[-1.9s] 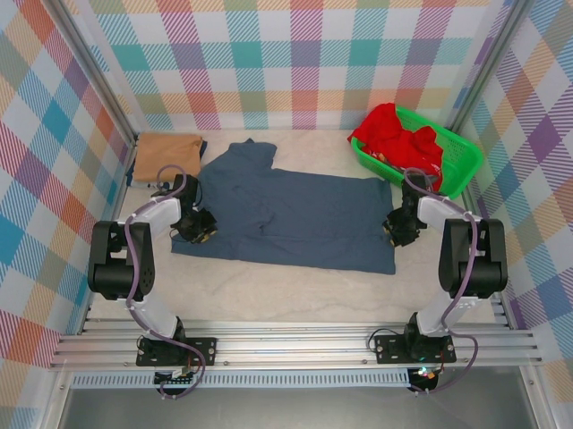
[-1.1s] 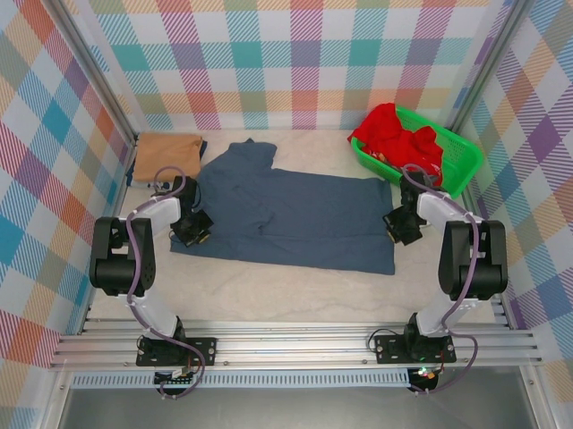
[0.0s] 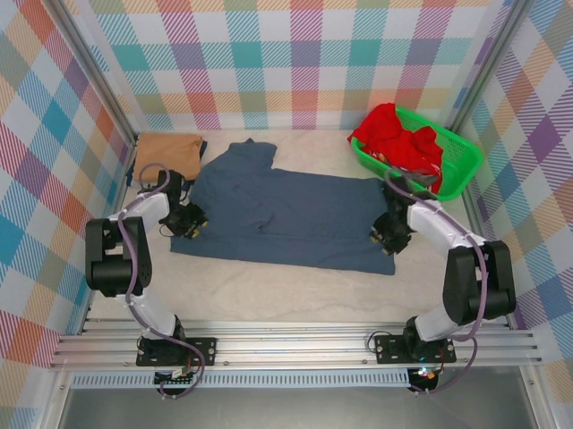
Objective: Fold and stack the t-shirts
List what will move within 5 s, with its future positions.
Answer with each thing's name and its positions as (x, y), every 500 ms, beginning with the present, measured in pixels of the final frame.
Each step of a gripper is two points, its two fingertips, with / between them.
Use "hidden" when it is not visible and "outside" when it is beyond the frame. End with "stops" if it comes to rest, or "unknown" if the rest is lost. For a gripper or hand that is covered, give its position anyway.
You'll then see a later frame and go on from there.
blue-grey t-shirt: (285, 215) (283, 225) (280, 241) (277, 245) (274, 248) (268, 251) stops
robot's left gripper: (198, 231)/(204, 225) (199, 257)/(201, 254) (191, 279)/(194, 274) (197, 235)/(202, 228) (188, 243)/(193, 237) (203, 201)/(210, 193) (212, 187)/(220, 180) (212, 180)/(220, 174) (212, 169)/(222, 161) (222, 166)/(234, 161) (217, 169)/(227, 165)
robot's right gripper: (378, 241)/(385, 248) (382, 270)/(387, 276) (387, 284)/(395, 293) (370, 225)/(378, 231) (360, 238)/(368, 245) (366, 201)/(376, 207) (370, 201)/(378, 205) (376, 207)/(379, 208) (378, 207)/(378, 207) (376, 211)/(376, 211) (375, 212)/(375, 212)

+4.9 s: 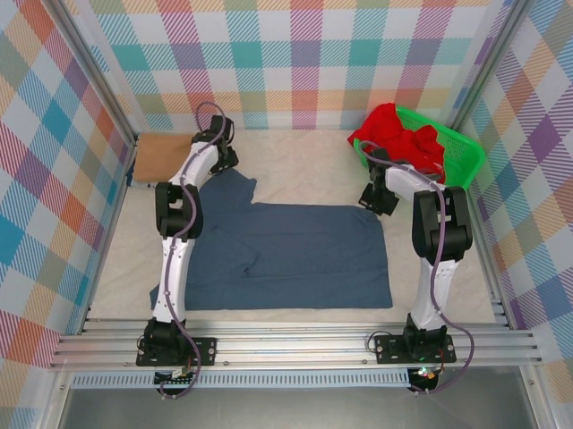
blue-grey t-shirt: (268, 251) (268, 251) (269, 245) (272, 254) (276, 263) (272, 266) stops
robot's left gripper: (218, 167)/(228, 163) (220, 168)/(220, 168) (224, 150)/(224, 150) (210, 172)/(210, 172) (188, 231)/(188, 231) (179, 261)/(179, 261) (172, 268)/(172, 268) (176, 275)/(176, 275) (175, 276)/(175, 276) (170, 253)/(181, 243) (198, 232)/(202, 228)
robot's right gripper: (375, 211)/(375, 211) (375, 212)/(375, 212) (374, 198)/(374, 198) (377, 210)/(377, 210) (384, 236)/(384, 236) (387, 259)/(387, 259) (390, 262)/(390, 262) (389, 271)/(389, 271) (392, 271)/(392, 271) (389, 254)/(396, 258) (375, 257)/(378, 258)

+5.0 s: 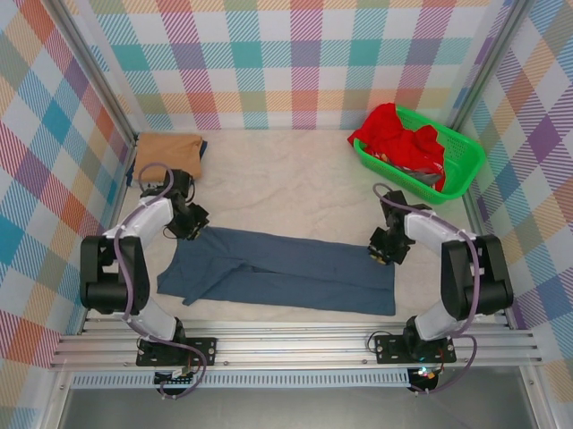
robot's left gripper: (198, 232)/(202, 227) (199, 240)/(201, 238) (215, 225)/(222, 220) (209, 257)/(218, 249) (210, 250)/(220, 242) (212, 256)/(217, 251) (216, 254)/(216, 254) (224, 274)/(224, 274) (229, 288)/(235, 286) (224, 293)/(236, 288) (233, 283)/(240, 279)
robot's right gripper: (375, 257)/(379, 259) (375, 253)/(379, 255) (385, 248)/(392, 252) (377, 237)/(382, 239) (369, 239)/(374, 241) (368, 239)/(373, 241) (368, 239)/(373, 241) (362, 240)/(367, 242) (361, 239)/(366, 241) stops

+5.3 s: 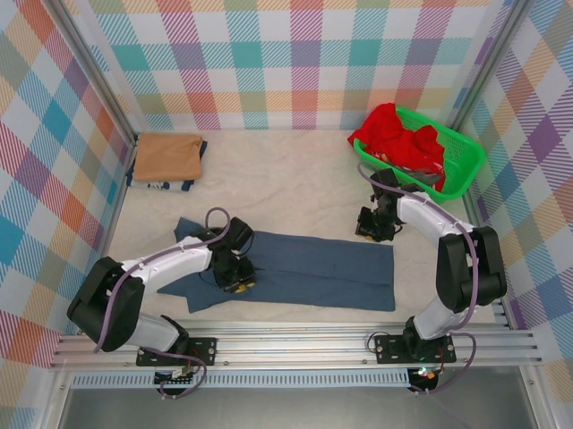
robot's left gripper: (245, 288)/(251, 285) (208, 289)/(218, 279) (185, 302)/(192, 292) (190, 296)/(191, 296) (189, 282)/(189, 282) (190, 298)/(192, 297) (191, 299)/(191, 298) (191, 312)/(197, 306) (192, 313)/(196, 309) (188, 287)/(188, 287) (185, 278)/(185, 278)

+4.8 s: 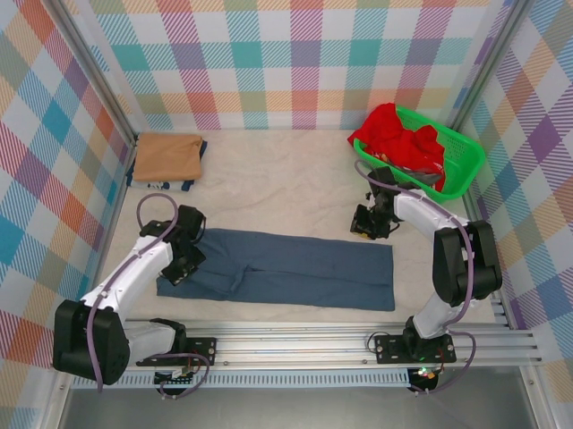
blue-grey t-shirt: (273, 267) (273, 267) (273, 267) (275, 266) (302, 240) (300, 224) (295, 220) stops
robot's left gripper: (186, 273)/(186, 273) (183, 292)/(191, 287) (191, 281)/(198, 274) (209, 278)/(214, 272) (242, 205)/(247, 200) (268, 165)/(272, 160) (267, 157)/(273, 149) (239, 177)/(248, 168) (249, 312)/(264, 302) (253, 308)/(266, 301) (269, 299)/(281, 292)
robot's right gripper: (354, 232)/(359, 234) (354, 232)/(359, 234) (360, 241)/(365, 243) (361, 247)/(365, 249) (369, 265)/(374, 268) (336, 280)/(341, 283) (314, 260)/(322, 265) (333, 265)/(344, 272) (331, 300)/(340, 305) (328, 297)/(334, 301) (330, 297)/(330, 297)

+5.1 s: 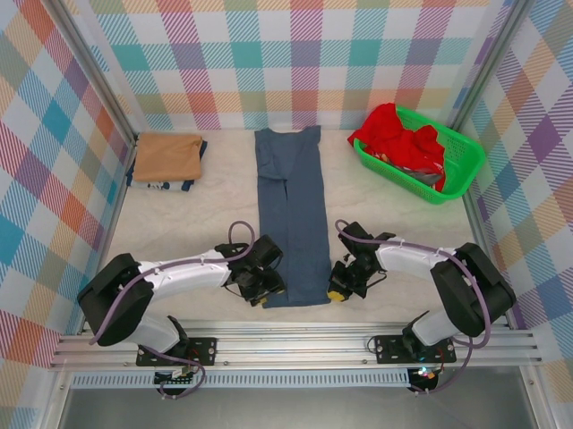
blue-grey t-shirt: (294, 219) (294, 219) (293, 220) (293, 221) (293, 215) (292, 203) (291, 193) stops
robot's left gripper: (265, 299)/(279, 292) (262, 305)/(276, 298) (267, 303)/(268, 303) (266, 301)/(266, 301) (265, 264)/(265, 264) (264, 239)/(264, 239) (260, 200)/(260, 200) (255, 195)/(268, 184) (247, 248)/(263, 234) (259, 244)/(268, 236) (265, 242)/(265, 242)
robot's right gripper: (331, 297)/(331, 297) (331, 297)/(331, 297) (330, 295)/(330, 295) (330, 307)/(330, 307) (328, 275)/(328, 275) (321, 241)/(321, 241) (317, 203)/(317, 203) (318, 190)/(329, 198) (319, 237)/(332, 244) (315, 239)/(323, 244) (319, 240)/(319, 240)

